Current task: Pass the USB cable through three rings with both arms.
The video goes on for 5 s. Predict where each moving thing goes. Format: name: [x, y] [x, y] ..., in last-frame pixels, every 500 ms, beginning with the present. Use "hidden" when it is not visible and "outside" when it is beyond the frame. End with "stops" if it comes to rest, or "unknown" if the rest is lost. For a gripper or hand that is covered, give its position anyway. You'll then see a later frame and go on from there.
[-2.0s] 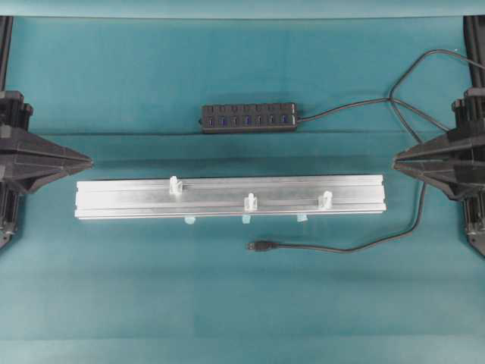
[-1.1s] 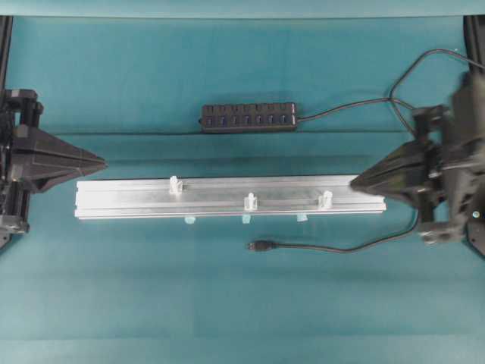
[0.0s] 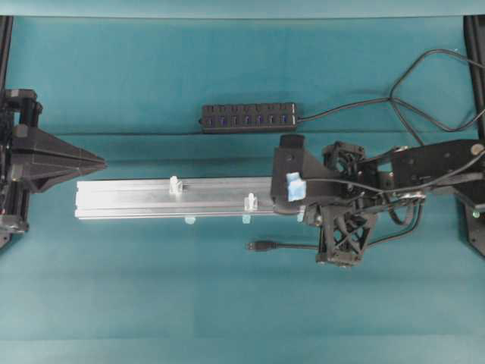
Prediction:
robot's right gripper: [312, 216] [308, 220] [308, 225] [294, 236] [290, 239] [289, 242] [289, 244] [290, 243] [289, 244] [289, 245] [287, 240]

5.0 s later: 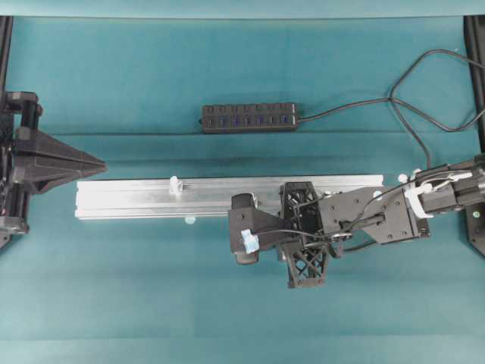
black USB cable: [421, 190] [421, 190] [428, 185] [436, 173] [448, 156] [466, 141] [477, 140] [478, 140] [477, 140] [467, 140] [465, 140]
robot's left gripper: [87, 165] [87, 165] [87, 165] [86, 165] [85, 163] [85, 160] [85, 158] [86, 157] [86, 155] [88, 154] [131, 146]
robot's right gripper: [287, 240] [287, 240] [289, 242] [305, 236] [342, 195] [385, 178] [381, 191] [370, 195] [364, 196] [348, 202] [343, 204]

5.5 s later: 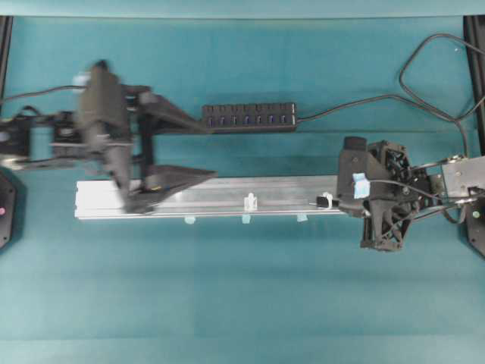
black USB cable: [464, 140] [462, 141] [459, 141] [457, 142] [456, 142] [455, 142] [454, 143] [454, 143] [446, 146] [439, 148] [437, 149]
robot's left gripper: [201, 151] [257, 157] [275, 175] [290, 192] [303, 193] [307, 195] [307, 197] [307, 197] [290, 197] [286, 191] [284, 191]
robot's right gripper: [351, 204] [344, 200] [346, 201] [346, 201] [344, 202] [342, 202] [342, 201] [351, 201] [358, 193] [337, 187] [316, 190]

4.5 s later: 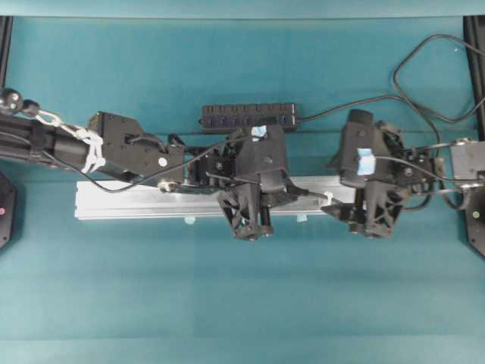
black USB cable: [439, 148] [437, 149] [436, 150] [434, 150] [433, 152] [434, 155] [430, 158] [420, 159] [417, 160] stops
robot's left gripper: [286, 191] [284, 190] [281, 191] [278, 191] [256, 185] [199, 179] [196, 179] [190, 182] [206, 188] [226, 194] [233, 196]
robot's right gripper: [336, 187] [316, 190] [313, 191] [311, 190] [304, 187] [299, 198] [287, 199] [274, 199] [271, 199] stops

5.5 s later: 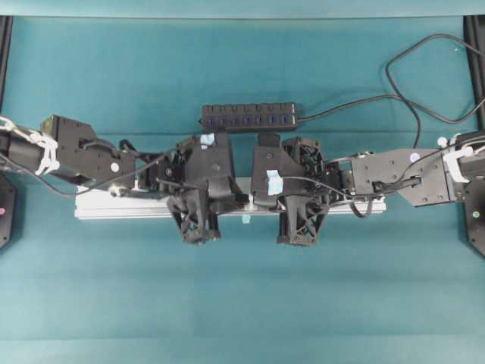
black USB cable: [413, 161] [406, 162] [398, 162] [390, 163] [386, 163] [386, 163] [386, 163] [386, 163] [383, 164] [374, 168] [373, 172]
robot's left gripper: [233, 198] [232, 198] [216, 195] [201, 193] [199, 188] [198, 188] [198, 187] [197, 185] [166, 184] [115, 181] [108, 182]
robot's right gripper: [268, 200] [268, 200] [273, 199] [266, 193] [242, 184] [235, 182] [228, 183] [227, 186] [218, 182] [217, 173] [220, 181]

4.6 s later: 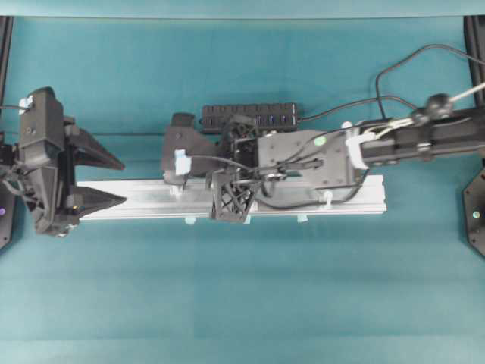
black USB cable: [372, 168] [373, 172] [370, 173] [369, 173] [367, 174] [365, 174] [359, 175] [350, 176] [344, 177] stops
robot's left gripper: [111, 181] [108, 181] [108, 180] [107, 179] [107, 177] [107, 177] [107, 177] [107, 178] [125, 185] [139, 184] [148, 180]
robot's right gripper: [217, 173] [219, 181] [212, 182] [211, 184] [212, 178] [209, 179] [204, 180] [189, 181] [185, 181] stops

